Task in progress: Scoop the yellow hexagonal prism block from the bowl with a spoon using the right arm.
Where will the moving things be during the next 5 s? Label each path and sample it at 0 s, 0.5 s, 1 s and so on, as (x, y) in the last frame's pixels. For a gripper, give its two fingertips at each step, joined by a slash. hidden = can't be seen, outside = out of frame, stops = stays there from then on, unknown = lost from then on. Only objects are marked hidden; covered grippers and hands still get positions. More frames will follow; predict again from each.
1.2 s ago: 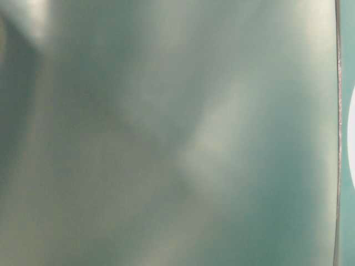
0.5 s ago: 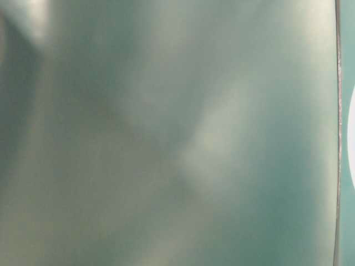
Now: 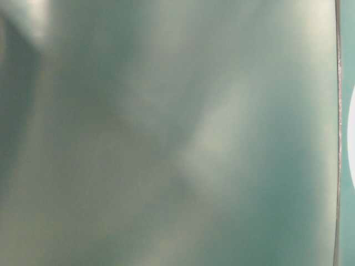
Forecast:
red spoon: hidden hidden hidden hidden hidden hidden hidden (324, 45) (322, 49) (322, 51) (326, 64)
robot's right gripper: outside outside outside outside outside outside outside outside/(300, 12) (314, 46)/(307, 54) (351, 66)/(340, 73) outside

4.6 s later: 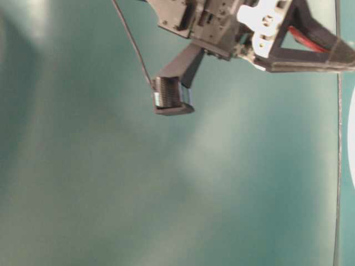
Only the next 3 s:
red spoon: (322, 49) (327, 67) (331, 89) (324, 109) (327, 118) (281, 123) (244, 105)
yellow hexagonal block: hidden hidden hidden hidden hidden (275, 171) (245, 146)
robot's right gripper: outside/(349, 72) outside outside outside/(344, 137) (342, 138)/(329, 136) (288, 122)/(279, 121) (223, 81)/(225, 84)

